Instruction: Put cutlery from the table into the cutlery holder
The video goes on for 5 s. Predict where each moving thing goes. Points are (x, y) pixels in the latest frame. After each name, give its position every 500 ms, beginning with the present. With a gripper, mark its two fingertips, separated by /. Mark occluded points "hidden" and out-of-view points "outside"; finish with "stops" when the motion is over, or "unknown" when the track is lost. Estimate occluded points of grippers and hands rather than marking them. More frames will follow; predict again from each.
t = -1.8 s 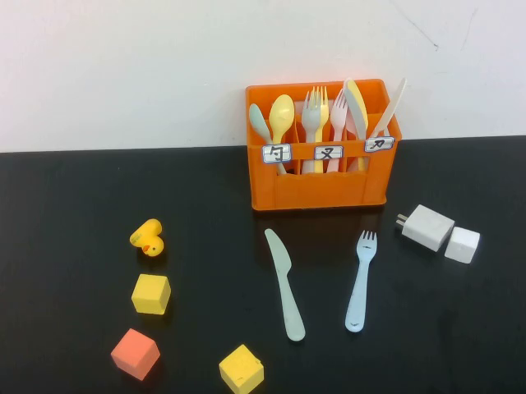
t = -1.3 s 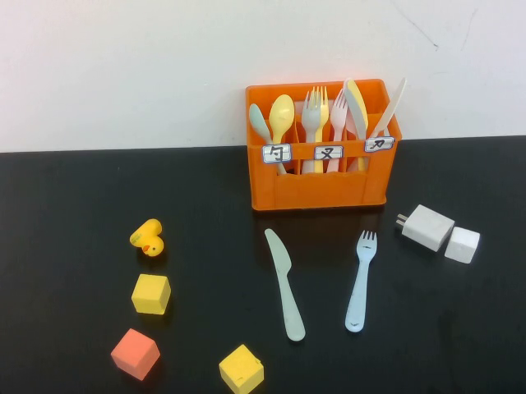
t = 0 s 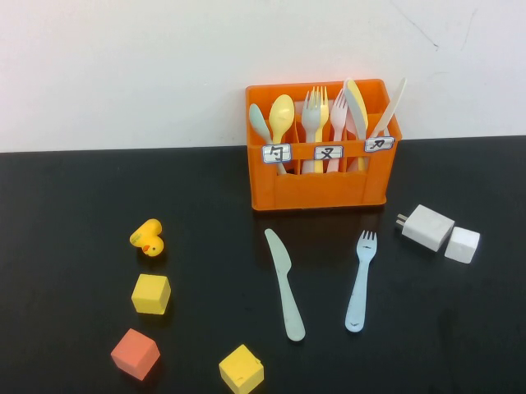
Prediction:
pale green plastic knife: (284, 285) (284, 285) (284, 285) (284, 285) (284, 285) (284, 285) (284, 285) (290, 284) (295, 287) (298, 292) (288, 296)
robot's left gripper: outside outside outside (122, 298)/(122, 298) (277, 232)/(277, 232) (264, 277)/(278, 275) (277, 280)/(298, 278) (275, 277)/(297, 275) (286, 286)/(307, 282) (298, 290)/(320, 287) (276, 292)/(298, 291)

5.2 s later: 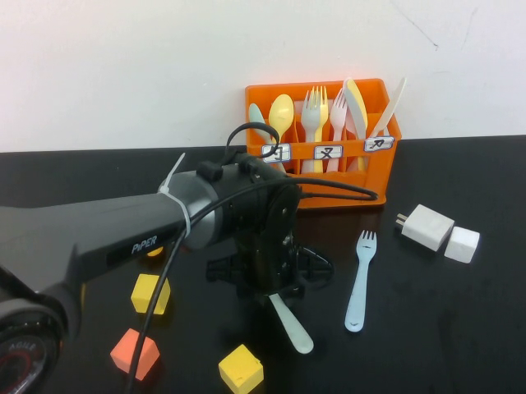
pale green plastic knife: (278, 300) (279, 302) (281, 301) (282, 301) (282, 301) (282, 301) (280, 301) (287, 267) (322, 184) (355, 95) (363, 56)
robot's left gripper: (276, 299)/(298, 297) (285, 299)/(291, 298) (292, 274)/(293, 274) (285, 292)/(286, 292) (270, 310)/(295, 311) (273, 317)/(298, 318) (278, 321)/(290, 321) (284, 305)/(297, 304) (312, 200)/(325, 200) (359, 105)/(372, 104) (365, 39)/(376, 38)

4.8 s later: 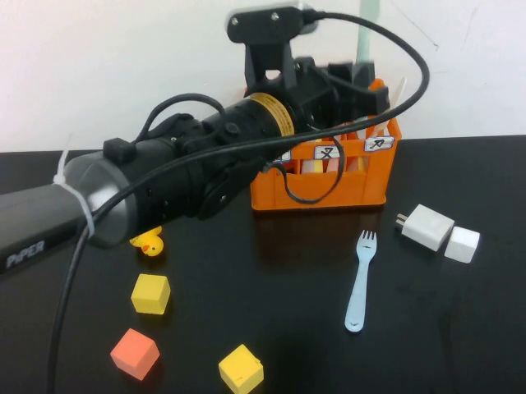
pale green plastic knife: (363, 52) (363, 61) (363, 71) (362, 81) (358, 118) (355, 134) stops
robot's left gripper: (360, 51)/(373, 50) (360, 55)/(370, 55) (358, 77)/(368, 78) (357, 91)/(367, 93) (351, 88)/(371, 91) (344, 75)/(369, 77) (277, 45)/(278, 45) (161, 220)/(161, 220) (47, 357)/(48, 357) (30, 386)/(30, 386) (31, 386)/(31, 386)
robot's right gripper: outside outside outside outside outside outside outside outside (434, 292)/(434, 292) (397, 250)/(397, 250) (393, 265)/(423, 259)

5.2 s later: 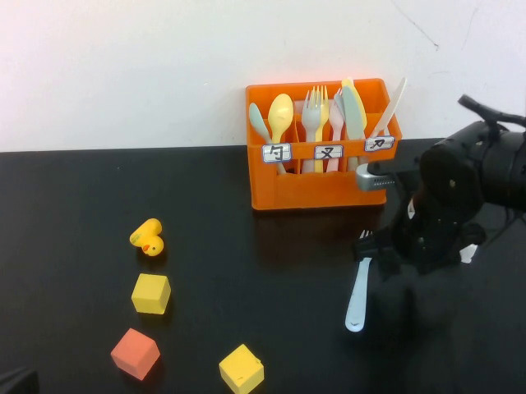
light blue plastic fork: (361, 282) (361, 282) (363, 283) (367, 285) (371, 287) (361, 285) (339, 214) (313, 97) (305, 57) (308, 69) (317, 101)
robot's left gripper: (31, 386)/(31, 386) (32, 384)/(32, 384) (32, 381)/(32, 381) (32, 381)/(32, 381) (33, 379)/(33, 379) (32, 375)/(32, 375) (30, 373)/(30, 373) stops
robot's right gripper: (379, 274)/(412, 269) (340, 286)/(372, 284) (357, 315)/(381, 302) (361, 315)/(385, 302) (364, 312)/(385, 300) (366, 306)/(376, 299) (328, 204)/(339, 197) (299, 71)/(312, 64) (296, 65)/(309, 60) (298, 80)/(310, 76) (292, 103)/(321, 94)

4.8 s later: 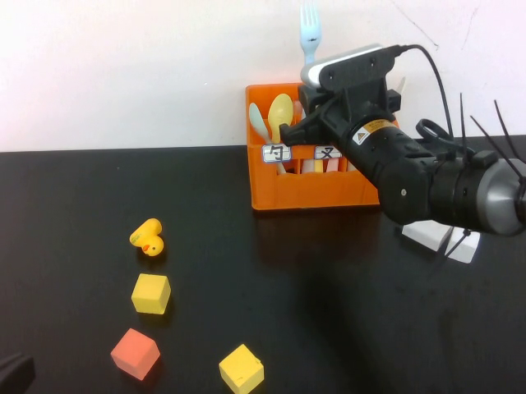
light blue plastic fork: (311, 76) (326, 138) stops
robot's left gripper: (27, 371)/(27, 371) (27, 371)/(27, 371) (29, 361)/(29, 361) (37, 352)/(37, 353) (56, 369)/(56, 369) (55, 367)/(55, 367) (30, 366)/(30, 366) outside outside stops
robot's right gripper: (300, 95)/(312, 91) (293, 96)/(329, 85) outside outside outside outside outside outside stops

